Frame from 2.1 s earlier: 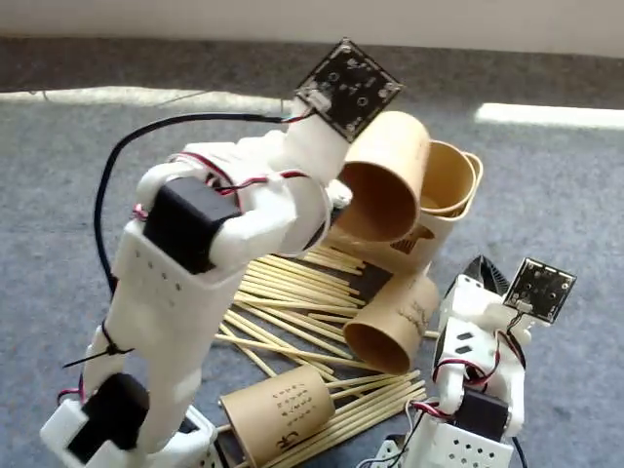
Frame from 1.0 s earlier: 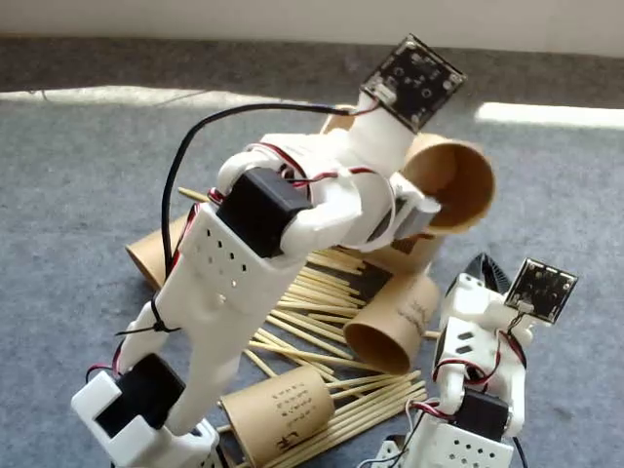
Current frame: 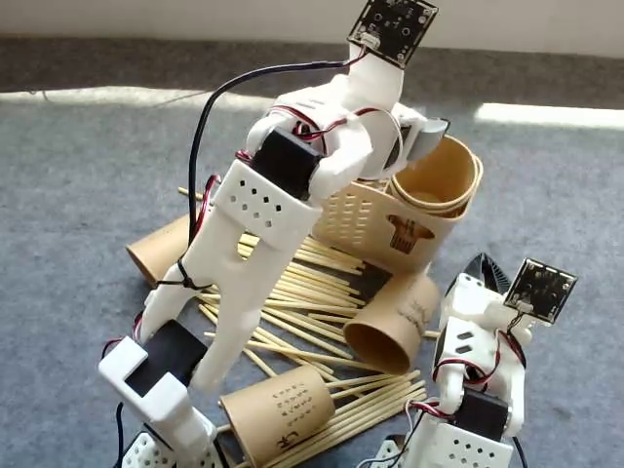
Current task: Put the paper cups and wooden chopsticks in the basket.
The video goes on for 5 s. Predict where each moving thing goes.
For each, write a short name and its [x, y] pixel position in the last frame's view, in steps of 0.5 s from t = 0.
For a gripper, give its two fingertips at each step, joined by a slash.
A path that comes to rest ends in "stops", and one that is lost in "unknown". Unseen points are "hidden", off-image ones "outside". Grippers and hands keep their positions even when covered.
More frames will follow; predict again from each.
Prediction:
brown paper cup: [179, 254] [179, 254] [179, 254] [179, 254] [179, 254] [181, 251] [199, 237] [223, 220] [229, 216] stops
left gripper: [375, 141]/[449, 123] [292, 155]/[364, 141] [209, 169]/[280, 160] [142, 206]/[206, 198] [126, 257]/[193, 250] [140, 266]/[207, 255] [168, 250]/[209, 241] [195, 233]/[207, 231] [195, 226]/[206, 226] [190, 212]/[201, 213] [181, 208]/[217, 212]
right gripper: [479, 255]/[485, 255] [479, 255]/[485, 255] [479, 255]/[485, 255] [479, 255]/[485, 255] [471, 256]/[476, 256] [465, 256]/[471, 256] stops

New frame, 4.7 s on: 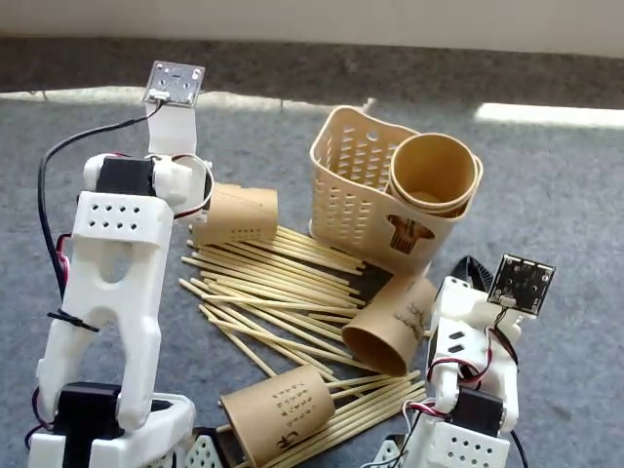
brown paper cup: [232, 214] [232, 214] [232, 214] [235, 207] [231, 191] [214, 180] [215, 197] [212, 227] [207, 231] stops
left gripper: [185, 202]/[196, 203] [179, 212]/[232, 217] [194, 220]/[244, 247] [203, 221]/[222, 234] [212, 214]/[220, 221] [189, 202]/[197, 208] [176, 208]/[183, 215] [168, 229]/[173, 238] [169, 230]/[181, 257] [143, 206]/[177, 244] [152, 222]/[182, 256]

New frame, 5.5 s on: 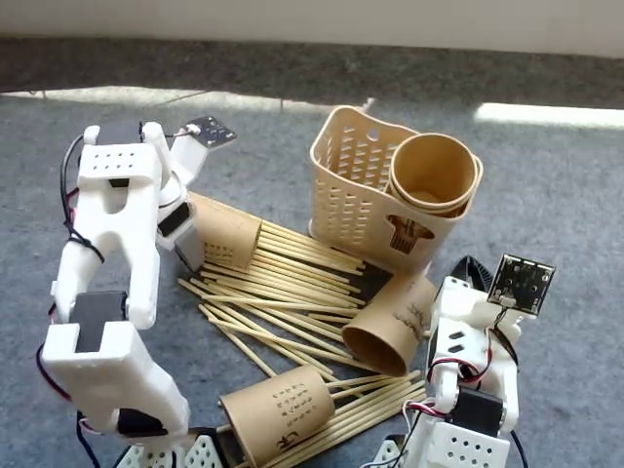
brown paper cup: [215, 231] [223, 233] [235, 239] [239, 228] [236, 221] [232, 198] [221, 159] [250, 129] [301, 113] [355, 111] [384, 127]
left gripper: [171, 227]/[195, 272] [181, 228]/[206, 278] [197, 240]/[216, 285] [200, 243]/[207, 253] [197, 237]/[205, 245] [192, 216]/[199, 222] [180, 180]/[187, 186] [203, 155]/[209, 162] [247, 138]/[254, 145] [298, 128]/[305, 136] [326, 138]/[332, 146]

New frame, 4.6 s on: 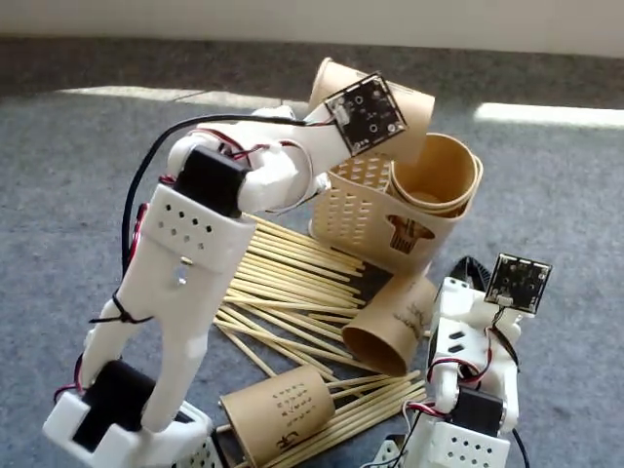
brown paper cup: [371, 113] [388, 132] [379, 124] [378, 123] [376, 122] [376, 120] [376, 118] [372, 104] [385, 121] [400, 137] [406, 144]
left gripper: [315, 128]/[321, 136] [330, 141]/[335, 149] [331, 143]/[349, 189] [334, 143]/[361, 182] [339, 143]/[373, 179] [345, 146]/[385, 190] [341, 143]/[391, 175] [339, 139]/[359, 152] [344, 151]/[355, 159] [352, 162]/[360, 170] [357, 163]/[364, 171]

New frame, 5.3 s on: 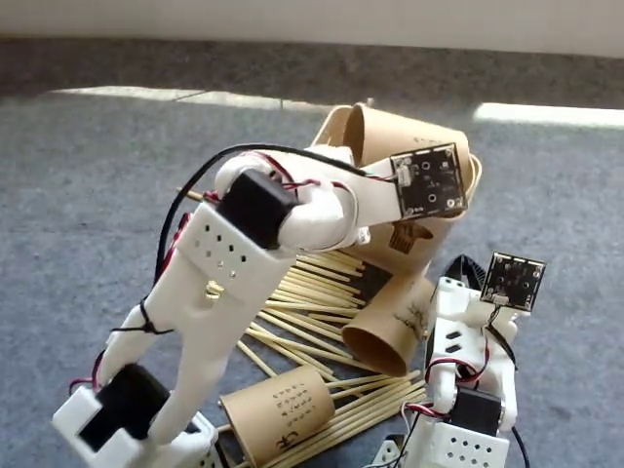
brown paper cup: [406, 152] [411, 151] [422, 158] [431, 165] [434, 167] [433, 171] stops
left gripper: [357, 161]/[364, 170] [367, 149]/[374, 159] [381, 130]/[402, 153] [406, 126]/[438, 159] [417, 134]/[449, 165] [416, 149]/[443, 175] [416, 168]/[436, 189] [381, 153]/[403, 176] [305, 142]/[325, 160] [230, 173]/[245, 182] [164, 220]/[175, 222]

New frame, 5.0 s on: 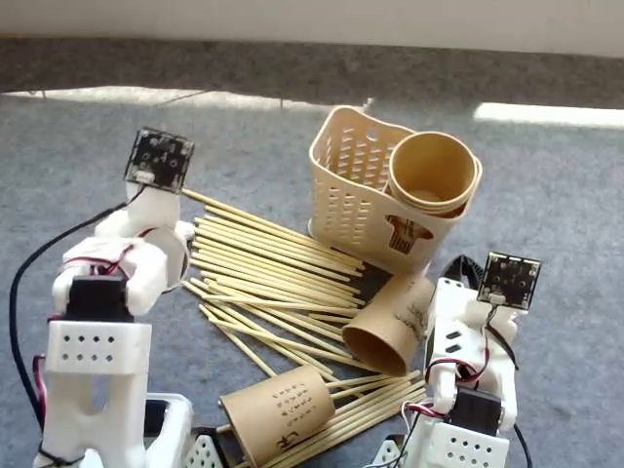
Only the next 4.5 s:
brown paper cup: [390, 325] [390, 325] [390, 323] [391, 321] [399, 319] [407, 318] [407, 311] [404, 302] [408, 285] [427, 242]
wooden chopstick: [289, 305] [289, 305] [289, 305] [289, 305] [289, 305] [289, 305] [271, 310] [249, 317] [232, 322] [232, 322]
left gripper: [164, 220]/[175, 222] [134, 258]/[144, 258] [136, 266]/[146, 266] stops
right gripper: [459, 255]/[465, 255] [451, 259]/[458, 259] [386, 315]/[397, 308] [371, 334]/[426, 297] [392, 329]/[437, 297] [412, 324]/[447, 296] [422, 317]/[448, 297] [428, 311]/[446, 297] [441, 300]/[453, 291] [469, 281]/[485, 266]

